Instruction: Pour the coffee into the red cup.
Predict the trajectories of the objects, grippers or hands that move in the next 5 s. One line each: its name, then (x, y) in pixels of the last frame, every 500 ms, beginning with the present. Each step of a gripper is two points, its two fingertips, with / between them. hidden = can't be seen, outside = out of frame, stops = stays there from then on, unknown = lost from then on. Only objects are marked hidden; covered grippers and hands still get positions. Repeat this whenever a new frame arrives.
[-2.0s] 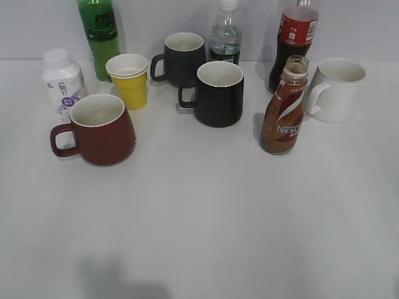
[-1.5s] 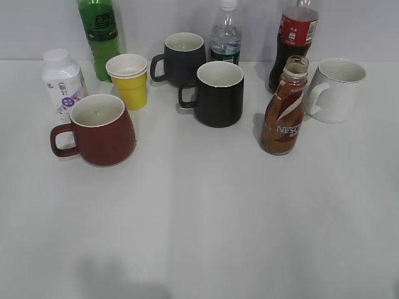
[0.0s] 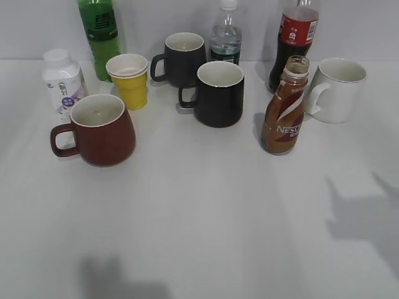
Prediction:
red mug: (99, 130) (99, 130) (99, 130) (99, 130) (100, 129) (101, 127) (113, 126) (106, 118) (113, 126) (130, 137) (148, 139)
brown Nescafe coffee bottle: (285, 108) (285, 108) (285, 108) (285, 108) (285, 108) (285, 108) (285, 108) (285, 108) (285, 108) (285, 106) (276, 87)
robot's left gripper: outside outside/(10, 136) (28, 151)/(45, 154) (46, 151)/(61, 155) (57, 130)/(72, 132) (63, 121)/(75, 122) (88, 118)/(92, 119) (77, 105)/(80, 106) (81, 107)/(85, 108) (103, 114)/(107, 116) (115, 103)/(118, 105)
robot's right gripper: outside (358, 112)/outside (348, 105)/(389, 96) (349, 103)/(390, 94) (349, 103)/(390, 94) (349, 103)/(390, 93) (330, 123)/(369, 112) (297, 136)/(331, 125) (272, 139)/(302, 130) (257, 122)/(283, 115) (255, 108)/(281, 95)

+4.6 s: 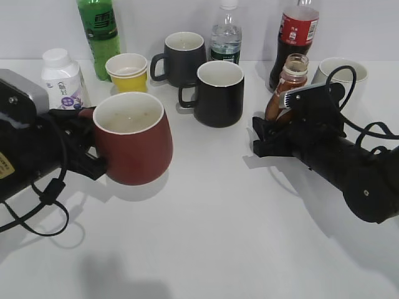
red mug: (130, 138) (153, 139) (175, 141) (187, 148) (191, 153) (191, 162) (192, 172) (191, 178) (190, 183) stops
brown Nescafe coffee bottle: (285, 106) (273, 82) (262, 58) (248, 60) (241, 66) (234, 74) (231, 81) (231, 85) stops
robot's left gripper: (103, 114)/(107, 116) (125, 103)/(128, 105) (159, 115)/(162, 118) (168, 116)/(171, 118) (177, 118)/(179, 121) (176, 127)/(178, 130) (180, 133)/(182, 136) (180, 141)/(182, 144) stops
robot's right gripper: (257, 122)/(282, 115) (253, 97)/(279, 80) (238, 67)/(263, 42) (228, 74)/(243, 40) (230, 77)/(239, 43) (231, 78)/(235, 44) (230, 80)/(230, 47) (230, 80)/(229, 47) (231, 79)/(228, 47) (231, 76)/(227, 45) (230, 69)/(225, 38)

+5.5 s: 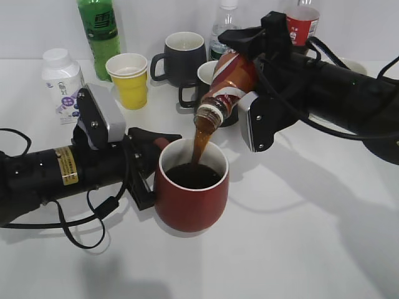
red mug: (190, 184) (189, 178) (165, 150) (126, 123) (112, 119) (117, 121) (119, 124) (121, 129) (123, 138) (123, 140) (123, 142)
brown Nescafe coffee bottle: (229, 85) (231, 81) (242, 63) (267, 49) (300, 65) (297, 78) (291, 93) (285, 106) stops
robot's left gripper: (180, 143)/(182, 146) (180, 141)/(182, 144) (160, 112)/(163, 115) (81, 98)/(85, 99) (83, 106)/(87, 107) (90, 108)/(93, 109) (85, 117)/(97, 121) (77, 130)/(95, 136) (74, 138)/(97, 146) (71, 143)/(95, 152) (74, 133)/(99, 140)
robot's right gripper: (230, 68)/(225, 38) (230, 81)/(229, 48) (222, 86)/(235, 53) (244, 47)/(272, 30) (272, 92)/(301, 84) (273, 97)/(301, 89) (265, 120)/(291, 113) (253, 126)/(287, 118) (273, 149)/(309, 140) (279, 156)/(315, 147) (280, 150)/(314, 142)

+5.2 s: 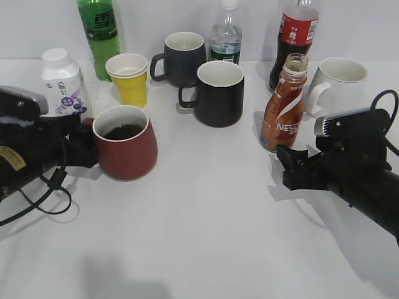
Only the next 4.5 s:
robot's left gripper: (80, 121)/(101, 127) (81, 128)/(101, 134) (65, 132)/(86, 139) (8, 151)/(34, 153) outside outside stops
robot's right gripper: (280, 150)/(314, 141) (281, 150)/(314, 141) (281, 150)/(314, 141) (282, 161)/(315, 152) (307, 178)/(342, 168) outside outside outside outside outside

